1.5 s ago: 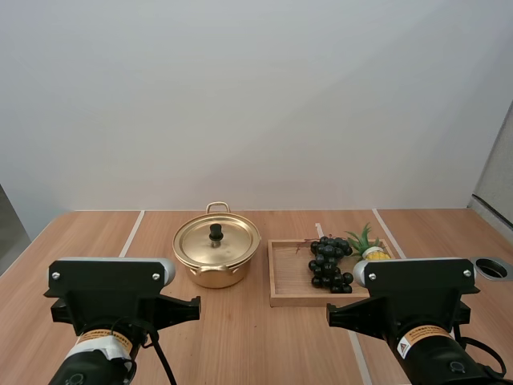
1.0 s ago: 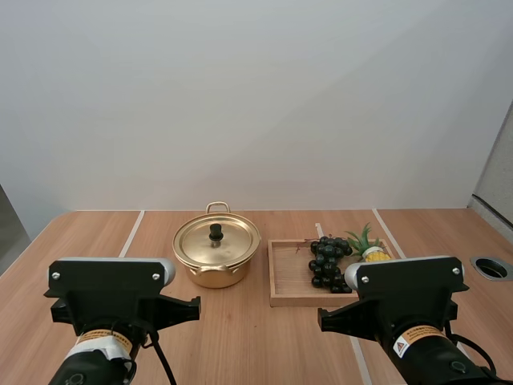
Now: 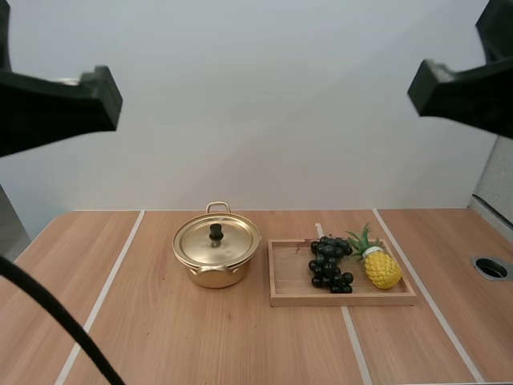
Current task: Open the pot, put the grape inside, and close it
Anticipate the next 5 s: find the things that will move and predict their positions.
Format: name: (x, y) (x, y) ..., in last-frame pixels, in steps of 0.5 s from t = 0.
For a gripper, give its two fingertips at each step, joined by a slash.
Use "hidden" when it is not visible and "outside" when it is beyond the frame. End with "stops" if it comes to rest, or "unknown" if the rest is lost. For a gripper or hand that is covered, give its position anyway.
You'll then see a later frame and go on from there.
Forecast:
robot's left gripper: outside outside outside outside outside (95, 22)/(160, 43) (146, 92)/(192, 116) (170, 134)/(208, 156) (187, 177)/(215, 198) (195, 205)/(216, 226) (207, 209)/(226, 231)
robot's right gripper: (493, 14)/(493, 14) outside outside outside outside outside (381, 38)/(448, 21) (375, 31)/(441, 15) (355, 100)/(407, 85) (349, 110)/(400, 101) (343, 137)/(391, 122)

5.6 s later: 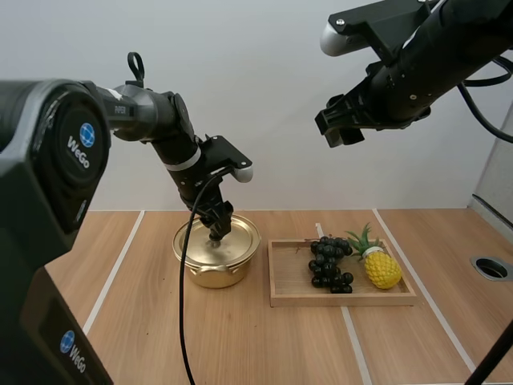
gold pot lid with black knob: (216, 240) (216, 240) (216, 240) (215, 235) (211, 198) (204, 86) hidden hidden hidden hidden hidden
robot's left gripper: (209, 209)/(226, 231) (211, 211)/(229, 232) (211, 220)/(228, 240) (215, 228)/(222, 235) (212, 185)/(220, 193) (189, 19)/(205, 30) outside outside outside stops
robot's right gripper: (329, 138)/(375, 123) (328, 138)/(374, 123) (328, 138)/(374, 123) (326, 137)/(372, 123) (326, 137)/(371, 123) (326, 137)/(371, 123) (326, 137)/(371, 124) (317, 173)/(362, 175) (318, 208)/(361, 210) (314, 231)/(354, 235) (314, 244)/(351, 248)

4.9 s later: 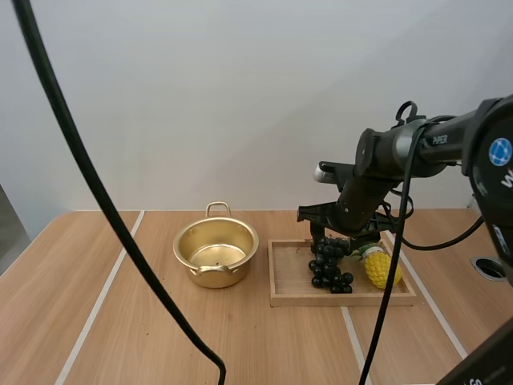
bunch of dark grapes: (330, 264) (330, 264) (330, 264) (334, 259) (339, 243) (346, 186) (348, 133) (309, 113) (275, 146) (221, 192) (214, 213)
robot's right gripper: (315, 241)/(352, 246) (313, 252)/(349, 257) (311, 265)/(346, 270) (317, 267)/(337, 270) (323, 241)/(342, 244) (336, 182)/(354, 185) (342, 126)/(362, 124) (302, 116)/(319, 110) (267, 148)/(281, 141) (218, 196)/(228, 187) (210, 217)/(220, 209)

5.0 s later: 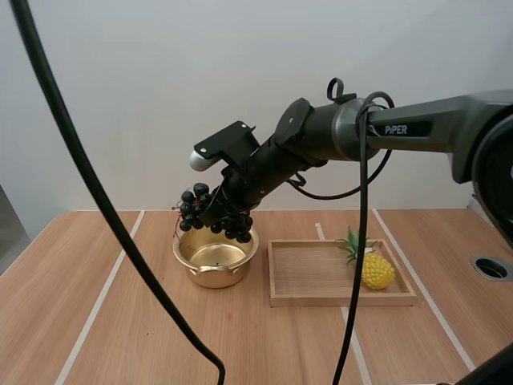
bunch of dark grapes: (214, 213) (215, 206) (215, 222) (217, 236) (219, 248) (218, 250) stops
robot's right gripper: (210, 217)/(220, 209) (210, 209)/(220, 201) (210, 227)/(219, 220) (216, 238)/(225, 231) (220, 261)/(228, 253) (217, 260)/(228, 251) (204, 244)/(228, 226) (207, 204)/(233, 185) (219, 156)/(254, 135) (265, 153)/(308, 121) (315, 133)/(357, 101)

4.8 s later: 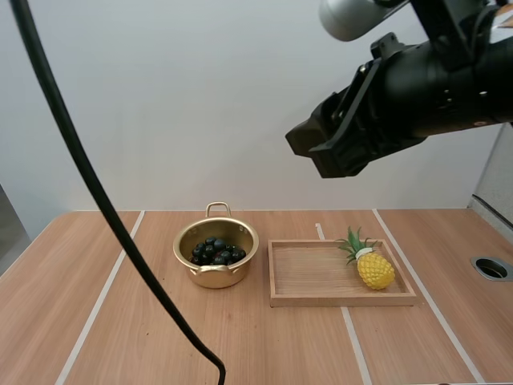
gold pot lid with black knob: hidden hidden hidden hidden (164, 53) (192, 155) (208, 197) (211, 217) (214, 233) (216, 238) (217, 240)
robot's left gripper: outside outside outside outside (162, 42)/(180, 51) (192, 140)/(203, 151) (210, 185)/(216, 194) (212, 209)/(219, 217) (214, 219)/(221, 226) (215, 226)/(223, 233) (216, 230)/(223, 237)
robot's right gripper: (292, 143)/(340, 105) (347, 113)/(348, 113) (350, 112)/(350, 112) (344, 178)/(344, 178) (344, 183)/(344, 183) stops

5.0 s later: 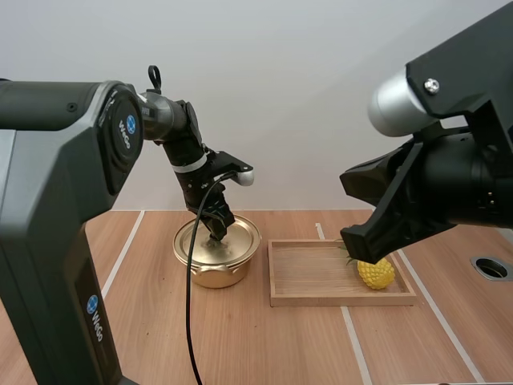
robot's left gripper: (216, 230)/(223, 237) (215, 231)/(225, 240) (208, 214)/(231, 228) (180, 90)/(214, 113) outside/(179, 12) outside outside outside (71, 144)/(71, 144) (119, 208)/(119, 208) (142, 246)/(142, 246)
robot's right gripper: (346, 182)/(346, 182) (346, 182)/(346, 182) (346, 182)/(346, 182) (346, 182)/(346, 182) (350, 171)/(350, 171) (386, 104)/(386, 104) outside (476, 92)/(476, 92) (448, 169)/(448, 169) (401, 247)/(401, 247) (380, 273)/(380, 273)

